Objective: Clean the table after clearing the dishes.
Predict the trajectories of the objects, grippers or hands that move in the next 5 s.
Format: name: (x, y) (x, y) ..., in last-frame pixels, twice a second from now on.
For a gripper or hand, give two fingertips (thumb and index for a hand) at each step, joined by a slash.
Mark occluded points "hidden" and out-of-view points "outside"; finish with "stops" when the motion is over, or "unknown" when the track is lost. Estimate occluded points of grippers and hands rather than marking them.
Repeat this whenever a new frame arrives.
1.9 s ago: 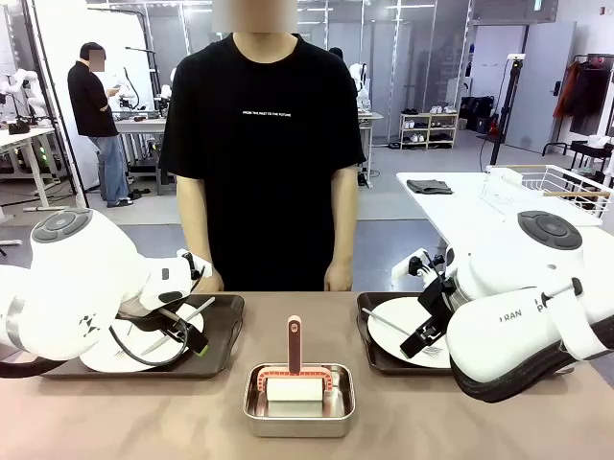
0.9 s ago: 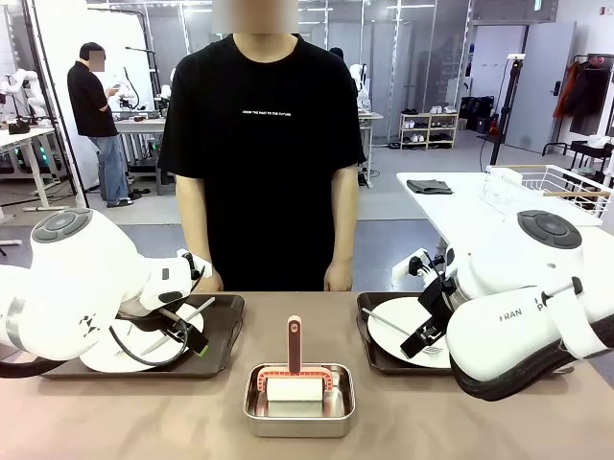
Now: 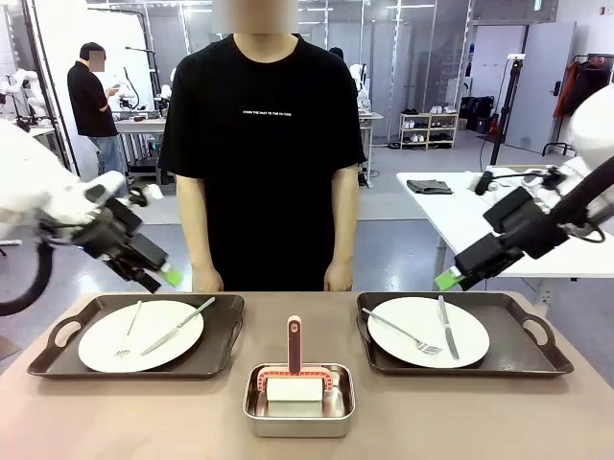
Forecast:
dark brown tray: (462, 333) (462, 333) (462, 333) (462, 333) (462, 333) (462, 333) (453, 327) (437, 317) (421, 306) (431, 261) (446, 221)
white plate: (428, 333) (428, 333) (428, 333) (428, 333) (428, 333) (428, 333) (422, 327) (413, 317) (403, 308) (422, 263) (444, 223)
metal fork: (403, 333) (403, 333) (403, 333) (403, 333) (403, 333) (403, 333) (399, 328) (391, 320) (384, 312) (410, 269) (440, 230)
metal table knife: (448, 328) (448, 328) (448, 328) (448, 328) (448, 328) (448, 328) (441, 321) (428, 310) (416, 299) (427, 257) (439, 219)
hand on the left: (221, 292)/(211, 301) (221, 292)/(211, 301) (221, 292)/(211, 301) (239, 288)/(231, 297) (269, 282)/(264, 290) (300, 276)/(298, 283) (316, 277)/(315, 286) (323, 284)/(322, 294) (330, 291)/(330, 302) (370, 264)/(364, 272) (413, 235)/(403, 240)
hand on the right: (326, 290)/(335, 300) (326, 290)/(335, 300) (326, 290)/(335, 300) (341, 288)/(349, 297) (365, 283)/(374, 292) (389, 279)/(398, 287) (404, 274)/(415, 280) (414, 269)/(427, 271) (424, 264)/(439, 262) (417, 232)/(428, 228) (410, 203)/(416, 199)
robot's left gripper: (174, 282)/(156, 288) (66, 267)/(65, 295) outside outside stops
robot's right gripper: (462, 287)/(443, 285) (516, 289)/(511, 265) outside outside stops

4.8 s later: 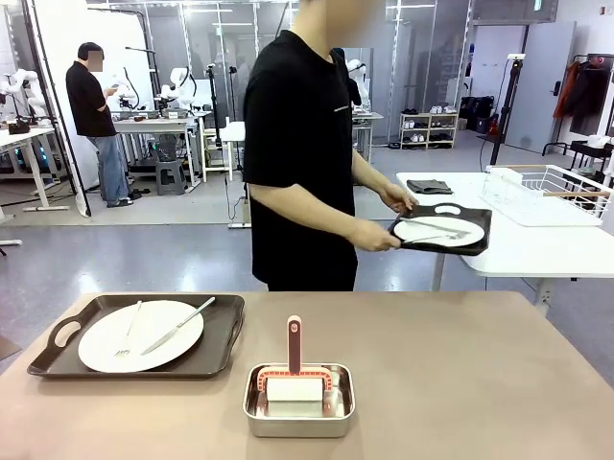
dark brown tray: (441, 229) (452, 214) (458, 210) (460, 209) stops
white plate: (438, 231) (450, 216) (458, 210) (460, 210) stops
metal fork: (430, 239) (452, 222) (464, 215) (467, 216) stops
metal table knife: (436, 227) (444, 212) (450, 206) (453, 207) (456, 208) (457, 208) (455, 201) (445, 186) (439, 179) hidden hidden
hand on the left: (399, 242)/(389, 248) (431, 227)/(421, 232) (446, 220)/(437, 225) outside outside (448, 201)/(444, 210) (448, 196)/(442, 205) (440, 188)/(433, 198) (442, 185)/(433, 195) outside outside
hand on the right: (410, 208)/(417, 204) (412, 196)/(417, 194) (414, 189)/(418, 190) outside outside outside outside outside outside outside outside
robot's right gripper: outside outside (585, 299)/(581, 277) (505, 289)/(491, 291) (433, 289)/(423, 310) (374, 288)/(369, 309) (329, 303)/(324, 324) (310, 317)/(305, 339) (314, 312)/(309, 334) (312, 312)/(308, 335) (297, 321)/(296, 345)

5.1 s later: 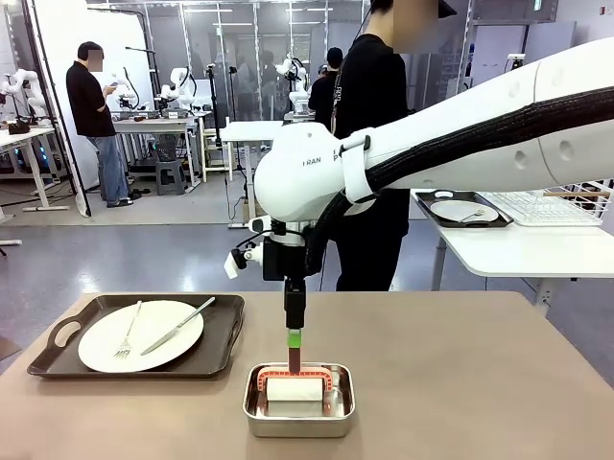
pink lint roller: (295, 370) (295, 370) (295, 370) (295, 370) (295, 370) (296, 367) (300, 360) (305, 359) (310, 354) (320, 324) (350, 301)
hand on the left: outside outside outside outside outside outside (497, 189)/(496, 198) (484, 203)/(479, 211) (462, 190)/(456, 198) outside outside
robot's right gripper: (294, 322)/(292, 346) (294, 330)/(293, 355) (298, 332)/(297, 357) (296, 343)/(296, 357) (296, 350)/(296, 351) (295, 349)/(295, 352) (299, 343)/(299, 349) (311, 326)/(308, 333) (317, 327)/(314, 334) (324, 307)/(321, 313) (373, 266)/(367, 268)

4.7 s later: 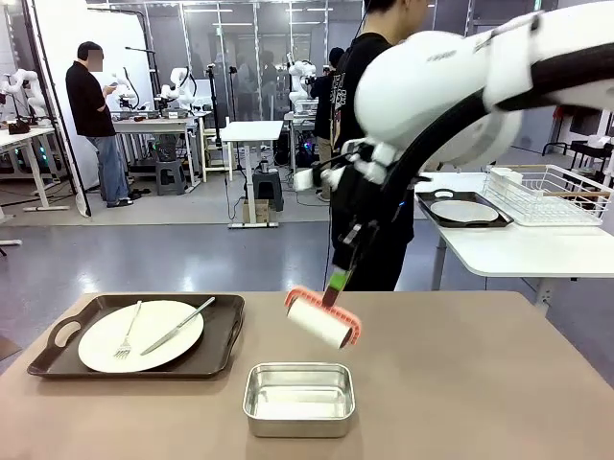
pink lint roller: (326, 307) (366, 297) (392, 298) (396, 306) (397, 309) (394, 314) (392, 321) (393, 328) (396, 332) (419, 333) (443, 333)
metal fork: hidden hidden (447, 146) hidden hidden hidden hidden (509, 144) hidden hidden hidden
gray dishcloth: hidden hidden (440, 149) (435, 157) (431, 161) (425, 160) (421, 159) (418, 159) (415, 157) (425, 158) (424, 161)
hand on the left: outside outside (445, 152)/(440, 164) (451, 153)/(448, 166) (459, 154)/(457, 166) (477, 150)/(475, 162) (499, 141)/(496, 153) (512, 140)/(508, 152) (508, 167)/(505, 177) (476, 210)/(471, 220) (467, 211)/(462, 219)
robot's right gripper: (341, 283)/(336, 287) (391, 268)/(384, 268) (413, 283)/(405, 281) (416, 295)/(407, 292) (416, 295)/(408, 292) (409, 301)/(401, 297) (410, 306)/(403, 301) (411, 315)/(404, 310) (415, 319)/(409, 313) (439, 321)/(434, 315) (467, 322)/(462, 316)

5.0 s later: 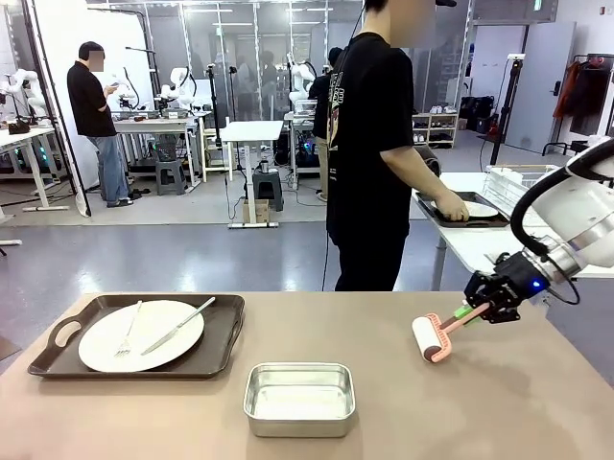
pink lint roller: (443, 333) (482, 335) (520, 337) (545, 338) (558, 352) (561, 351) (562, 346) (563, 341) (563, 341) (563, 341) (521, 315)
white plate: (464, 209) (461, 189) (457, 169) (470, 163) (475, 161) (472, 164) (467, 168) (467, 170) (507, 137) (565, 140) (568, 159)
gray dishcloth: (424, 161) (432, 164) (441, 167) (449, 167) (451, 166) (450, 169) (449, 173) (447, 173) (443, 167) (430, 166) hidden
hand on the left: (467, 211)/(462, 219) (460, 189)/(454, 199) (453, 166)/(446, 179) (461, 162)/(453, 173) (465, 161)/(456, 172) (464, 162)/(454, 172) (462, 164)/(452, 173) (465, 165)/(454, 173) (505, 138)/(497, 149) (572, 120)/(565, 134) outside
robot's right gripper: (467, 322)/(462, 316) (513, 324)/(506, 318) (542, 325)/(535, 319) (568, 325)/(559, 319) (576, 334)/(566, 330) (588, 328)/(577, 325) (581, 320)/(569, 317) (582, 321)/(570, 318) (582, 321)/(570, 318) (582, 321)/(570, 318) (553, 297)/(542, 298)

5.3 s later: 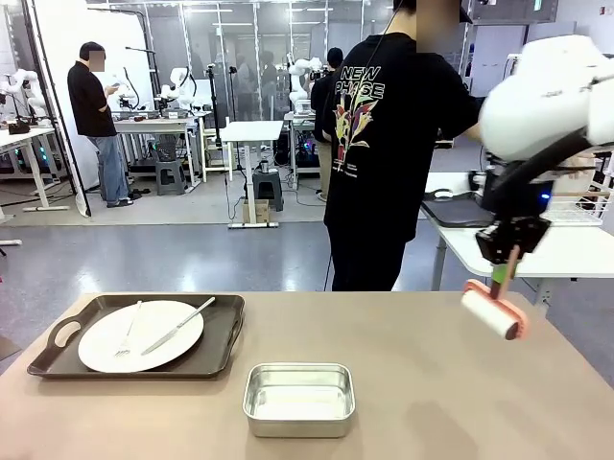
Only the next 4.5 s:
pink lint roller: (496, 299) (428, 305) (368, 313) (340, 333) (324, 345) (318, 347) (307, 353) (303, 363) (301, 367) (300, 369)
hand on the left: outside outside (405, 239)/(399, 252) (399, 234)/(392, 245) (394, 229)/(387, 241) outside outside (257, 266)/(252, 278) (264, 268)/(259, 280) (272, 270)/(268, 282)
hand on the right: outside outside outside outside outside outside (384, 240)/(385, 248) (378, 267)/(381, 275) (383, 279)/(388, 287) (390, 288)/(397, 294)
robot's right gripper: (508, 276)/(499, 279) (420, 278)/(414, 283) (370, 292)/(368, 298) (333, 320)/(334, 328) (331, 320)/(332, 328) (326, 320)/(327, 328) (307, 332)/(306, 339) (305, 342)/(305, 349) (305, 342)/(304, 349) (303, 347)/(302, 354)

